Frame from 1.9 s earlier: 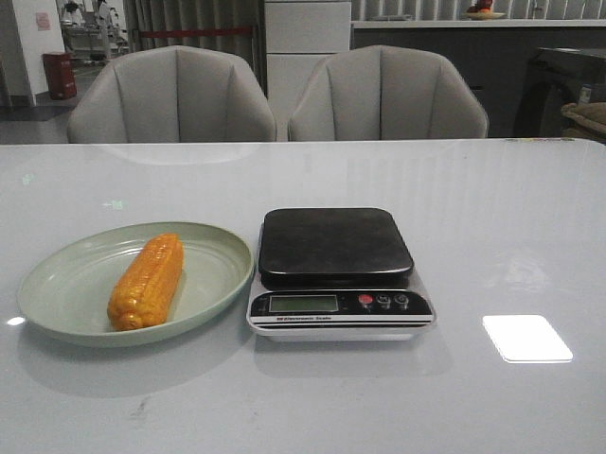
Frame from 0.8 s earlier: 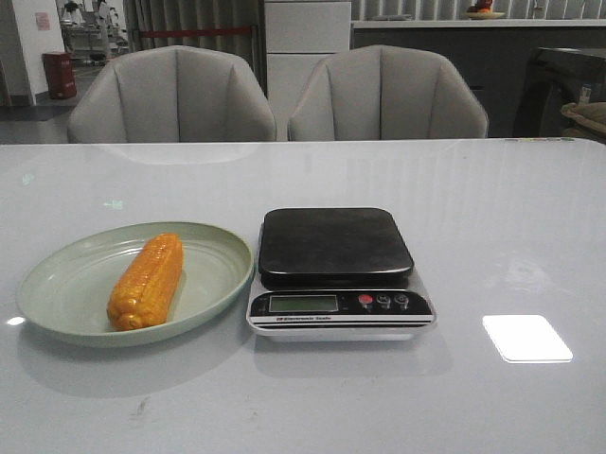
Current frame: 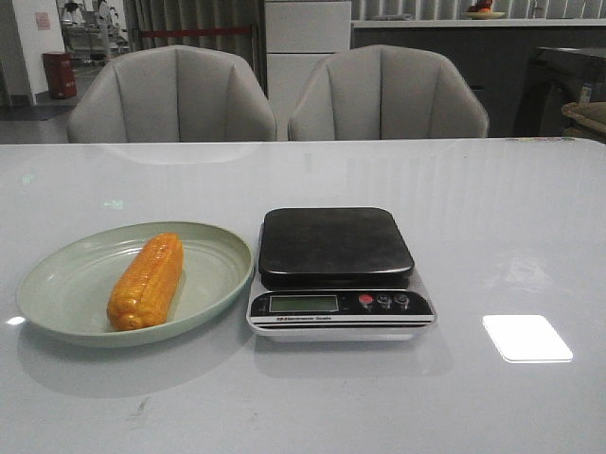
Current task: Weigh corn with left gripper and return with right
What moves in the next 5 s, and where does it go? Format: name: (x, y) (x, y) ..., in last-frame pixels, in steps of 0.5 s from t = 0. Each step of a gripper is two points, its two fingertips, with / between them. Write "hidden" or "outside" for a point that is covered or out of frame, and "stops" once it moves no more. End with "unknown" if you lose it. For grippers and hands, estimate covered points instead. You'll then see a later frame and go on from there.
orange corn cob: (147, 282) (147, 282) (147, 282) (147, 282) (146, 283) (184, 242) (310, 157) (323, 208) (329, 232) stops
robot's left gripper: outside outside outside (36, 199)/(111, 203) (120, 293)/(185, 300) (175, 267)/(207, 268) (307, 178)/(339, 175) (316, 260)/(373, 260) (297, 149)/(363, 146) (157, 52)/(231, 45) outside

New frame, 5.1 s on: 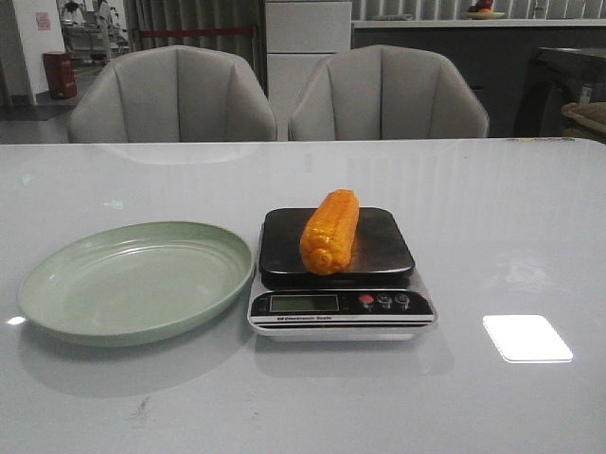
orange corn cob: (329, 232) (329, 232) (329, 232) (329, 232) (329, 232) (329, 232) (329, 232) (328, 232) (227, 184) (155, 276) (148, 285)
robot's right gripper: outside outside outside outside (558, 87)/outside (344, 138)/(408, 148) (295, 209)/(356, 213) (304, 276)/(358, 279) (192, 216)/(248, 225) (112, 317)/(180, 327) (134, 219)/(212, 224)

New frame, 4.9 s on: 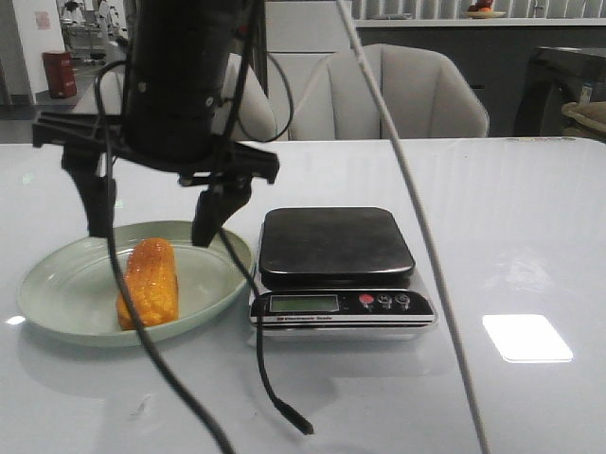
robot's right gripper: (106, 246)/(185, 256) (255, 127)/(326, 125) (432, 63)/(515, 67) outside outside outside outside outside outside outside outside

